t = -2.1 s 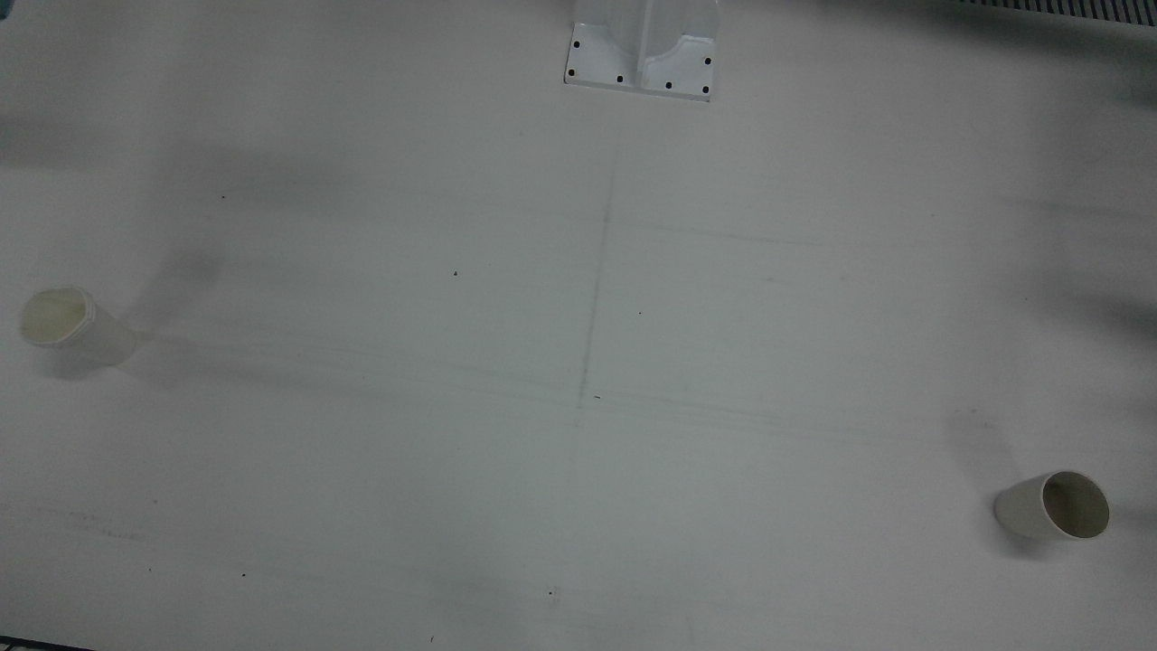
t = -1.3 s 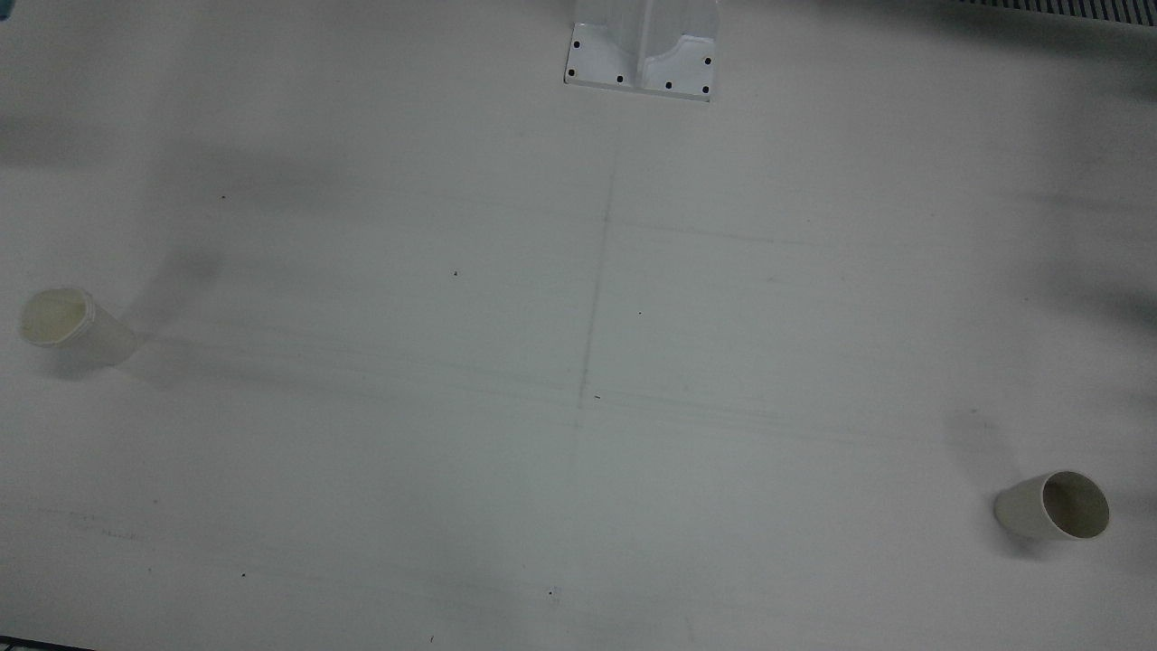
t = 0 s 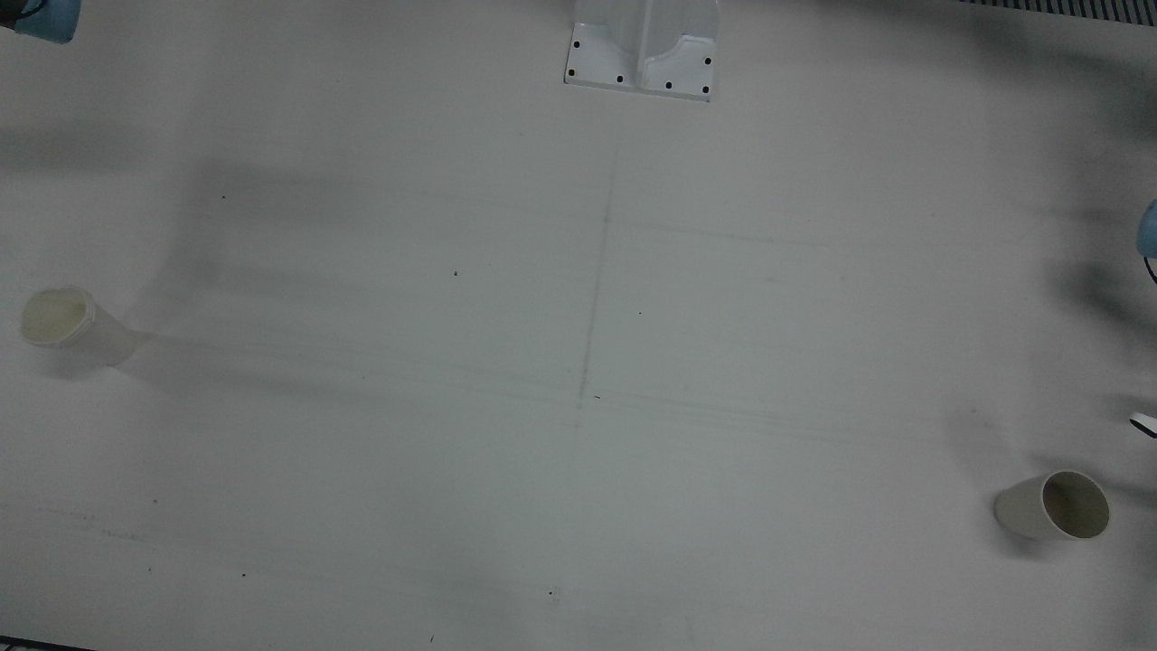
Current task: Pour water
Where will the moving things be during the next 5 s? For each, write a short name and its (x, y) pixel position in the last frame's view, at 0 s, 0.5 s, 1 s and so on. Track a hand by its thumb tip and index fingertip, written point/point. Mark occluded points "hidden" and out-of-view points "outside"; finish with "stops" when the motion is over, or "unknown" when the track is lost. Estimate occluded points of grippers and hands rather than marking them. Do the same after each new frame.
beige paper cup: (1052, 506) (1052, 506) (1052, 506) (1050, 505) (1043, 502) (1036, 499) (1037, 494) (1037, 489) (1051, 491) (1079, 500) (1093, 503)
right robot hand: (1132, 418)/(1155, 606) (1094, 421)/(1133, 613) (1056, 425)/(1109, 621) (1027, 428)/(1087, 627) (1013, 432)/(1070, 630) (1000, 436)/(1054, 632) (1000, 432)/(1036, 586) (1000, 429)/(1018, 540) (1006, 447)/(1015, 515) (1021, 487)/(1036, 523) (1037, 490)/(1052, 526)

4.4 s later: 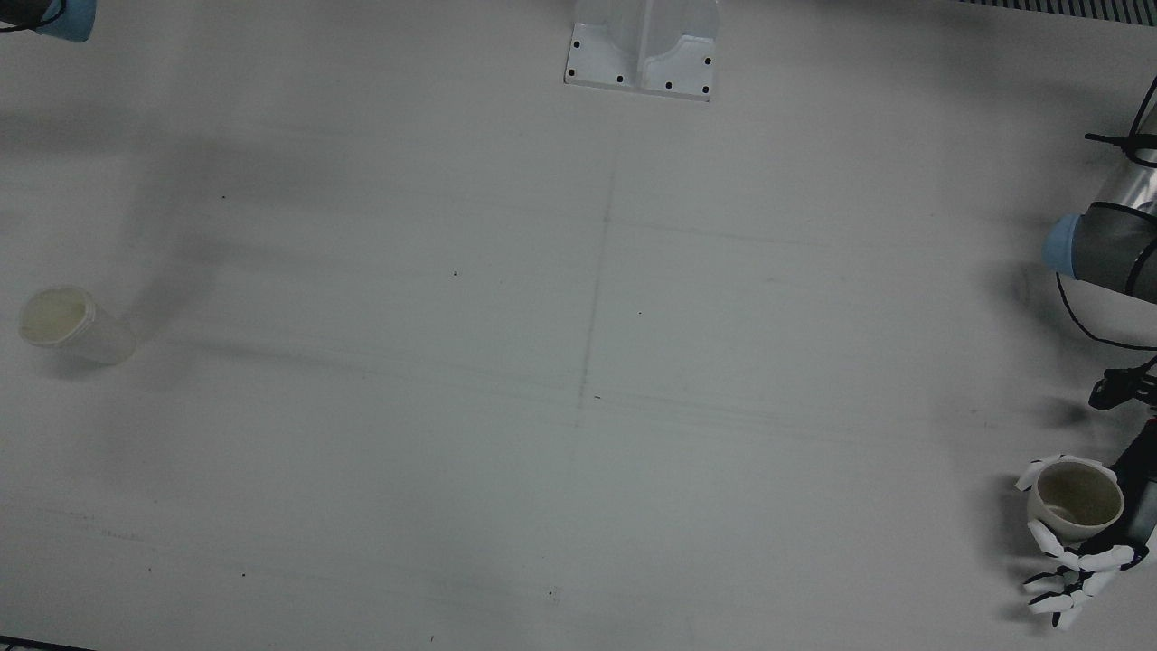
white paper cup: (78, 325) (77, 323) (75, 320) (74, 317) (76, 320) (77, 324) (76, 325) (76, 326) (82, 327) (72, 321) (42, 308)
beige paper cup: (1076, 499) (1090, 502) (1105, 505) (1120, 508) (1121, 508) (1121, 508) (1121, 508) (1122, 508) (1123, 508) (1120, 508) (1112, 508)
left robot hand: outside outside outside (74, 280)/(0, 407) (76, 276)/(0, 405) (79, 272)/(0, 403) (98, 273)/(2, 408) (124, 285)/(19, 413) (133, 308)/(63, 404) (123, 315)/(78, 390) (91, 303)/(59, 367)
right robot hand: (1018, 486)/(1032, 523) (1034, 489)/(1049, 526) (1049, 492)/(1065, 528) (1065, 495)/(1081, 531) (1067, 496)/(1084, 532) (1067, 497)/(1084, 533) (1067, 497)/(1086, 533) (1069, 497)/(1088, 533) (1072, 496)/(1090, 532) (1068, 495)/(1085, 532) (1055, 495)/(1071, 533)

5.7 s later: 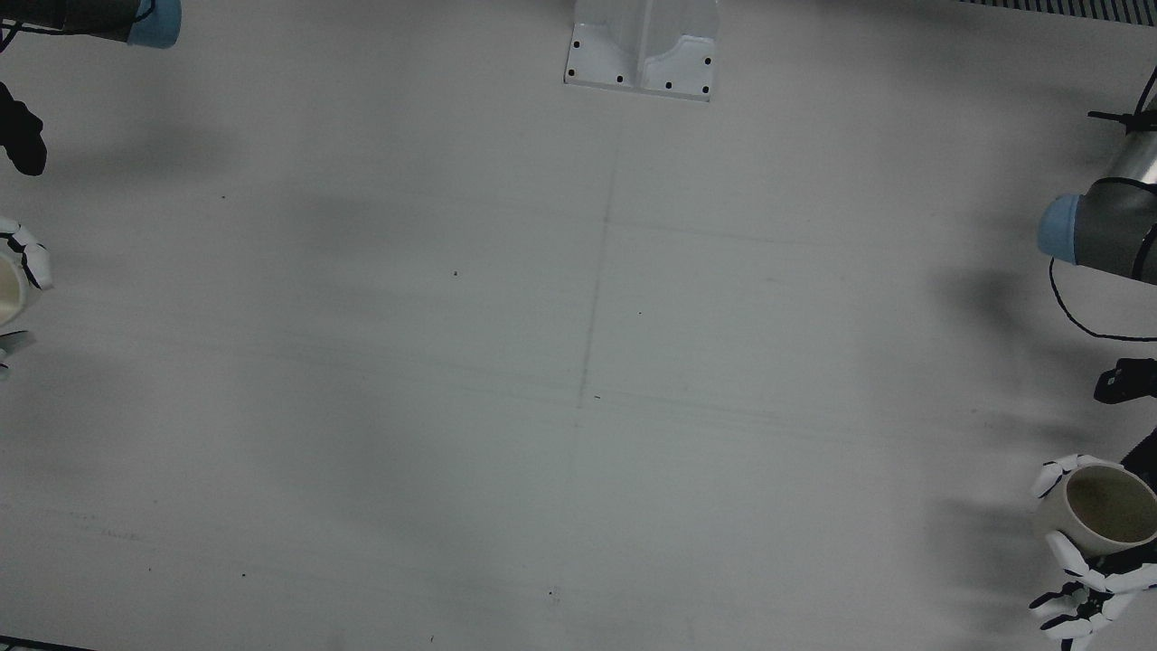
white paper cup: (0, 289) (0, 215) (42, 171) (165, 185) (342, 228) hidden hidden hidden hidden hidden hidden
beige paper cup: (1099, 508) (925, 455) (737, 378) (523, 253) (510, 277) (674, 348) (899, 432) (1067, 459) (1132, 469) (1145, 476) (1137, 477)
left robot hand: (47, 286)/(33, 336) (42, 216)/(22, 272) (88, 178)/(71, 237) (235, 202)/(237, 259) (386, 210)/(409, 280) outside outside outside outside outside outside
right robot hand: (1036, 494)/(1050, 533) (891, 425)/(877, 476) (733, 339)/(691, 395) (549, 220)/(480, 270) (539, 243)/(468, 293) (671, 317)/(628, 363) (852, 406)/(846, 445) (1021, 439)/(1029, 478) (1088, 453)/(1099, 491) (1098, 464)/(1108, 497) (1095, 460)/(1101, 499)

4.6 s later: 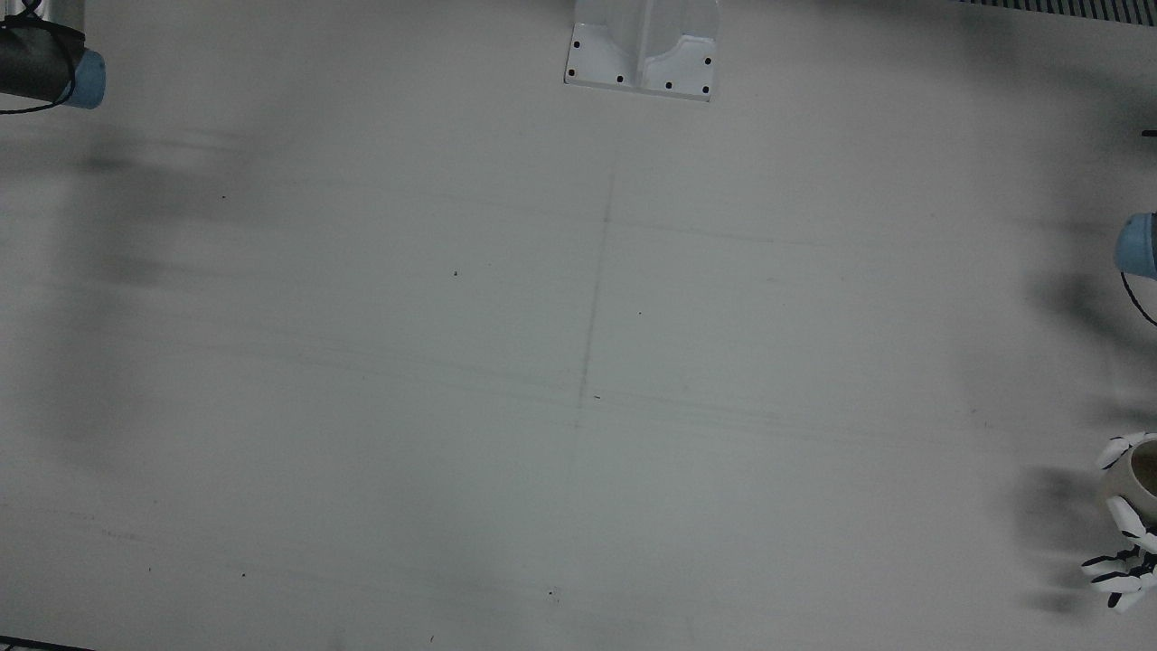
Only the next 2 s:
beige paper cup: (1148, 477) (1133, 477) (1114, 480) (1060, 510) (1018, 533)
right robot hand: (1101, 467)/(1110, 499) (1092, 458)/(1098, 499) (1089, 450)/(1088, 505) (1127, 451)/(1097, 563) (1155, 452)/(1105, 609)

